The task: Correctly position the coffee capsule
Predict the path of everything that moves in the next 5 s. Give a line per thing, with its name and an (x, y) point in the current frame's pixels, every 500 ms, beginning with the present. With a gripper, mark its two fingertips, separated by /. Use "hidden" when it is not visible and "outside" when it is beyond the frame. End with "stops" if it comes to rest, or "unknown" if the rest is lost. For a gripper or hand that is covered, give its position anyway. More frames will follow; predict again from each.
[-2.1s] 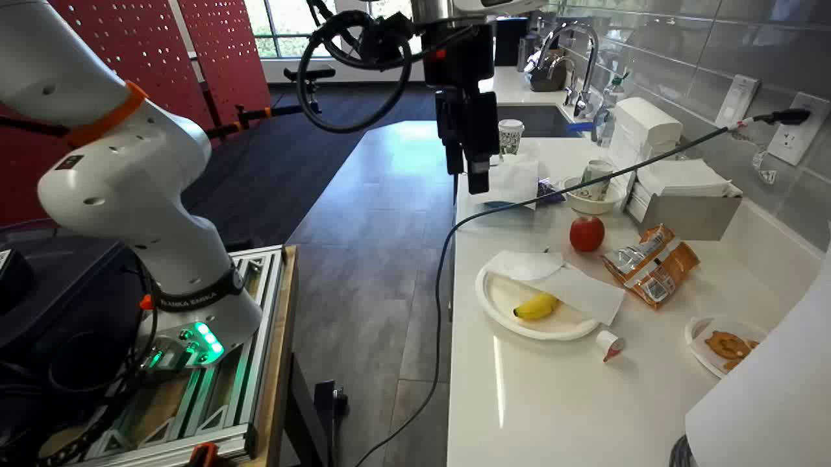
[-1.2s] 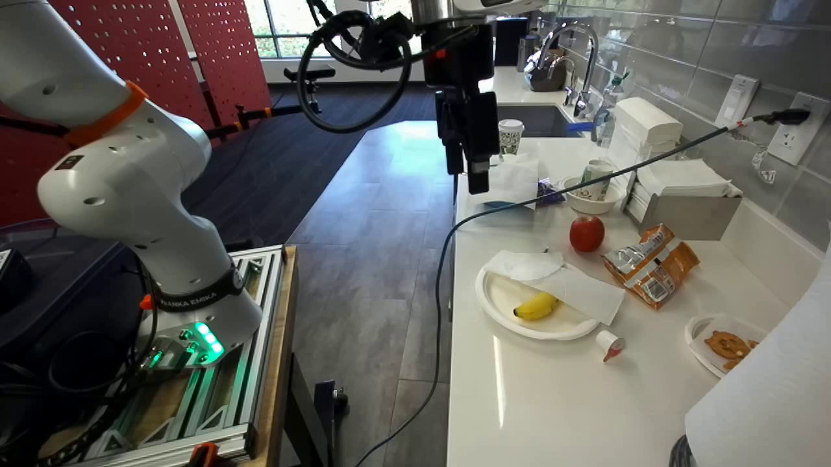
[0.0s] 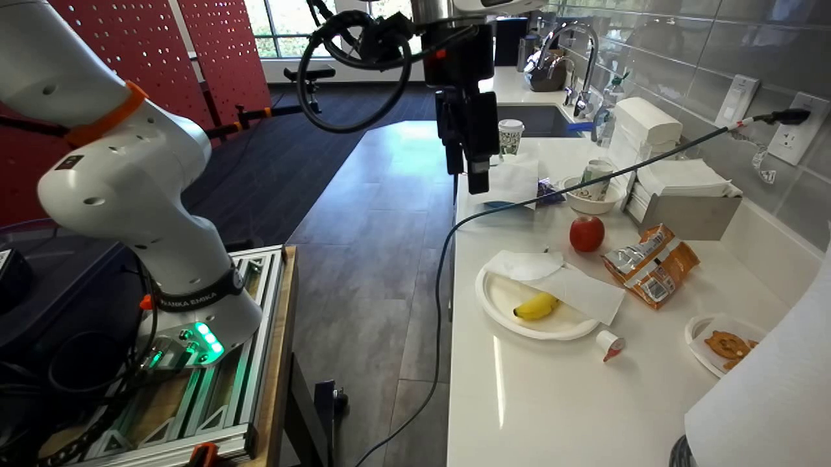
gripper: (479, 192)/(457, 175) (479, 192)/(457, 175) (529, 212)/(500, 195) (602, 275)/(564, 248) (623, 331)/(589, 298) (631, 339)/(596, 305) (639, 353)/(607, 322) (630, 356)/(619, 345) (632, 357)/(620, 345) (633, 347)/(618, 334) (618, 352)/(603, 339)

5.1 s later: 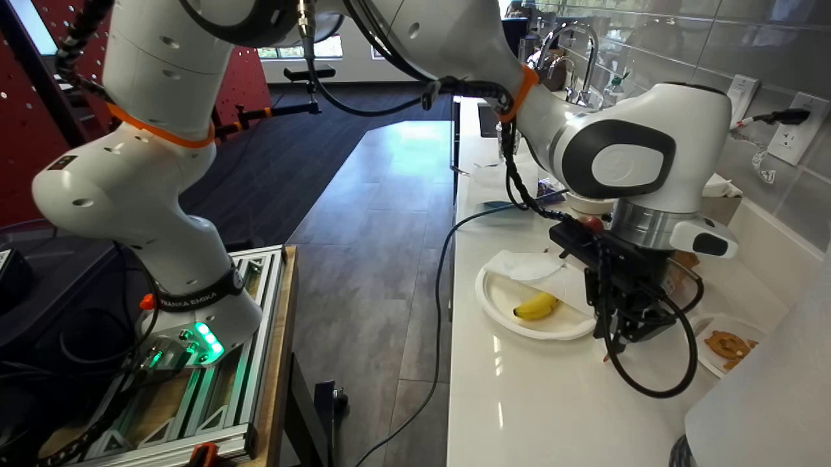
small white coffee capsule with red lid: (609, 344) (609, 344) (612, 343) (619, 338) (646, 297) (675, 263) (712, 263) (667, 323) (622, 384) (580, 440) hidden
gripper: (615, 352)/(600, 338) (615, 348)/(603, 337) (622, 347)/(613, 340) (621, 338)/(621, 337) (644, 282)/(644, 281) (677, 260)/(677, 260) (701, 255)/(700, 255) (598, 264)/(598, 265) (574, 306)/(574, 306) (584, 429)/(584, 429) outside

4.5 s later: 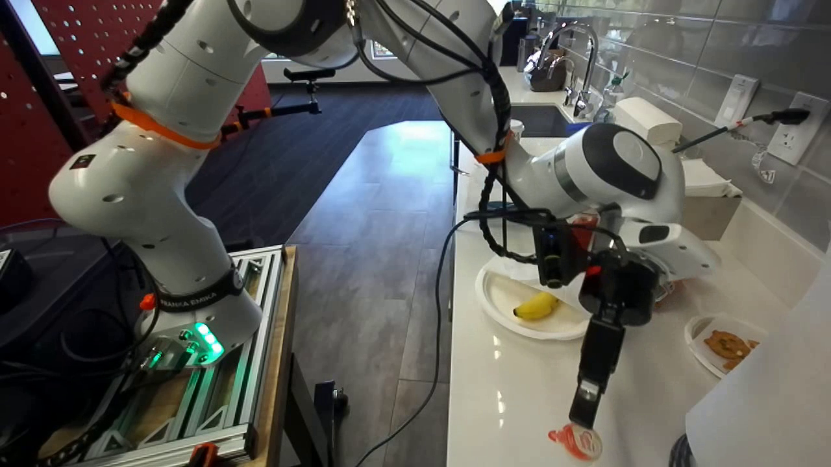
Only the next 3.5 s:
gripper: (582, 421)/(582, 421) outside outside outside outside (640, 395)/(592, 375) (562, 281)/(538, 260) (510, 266)/(486, 232)

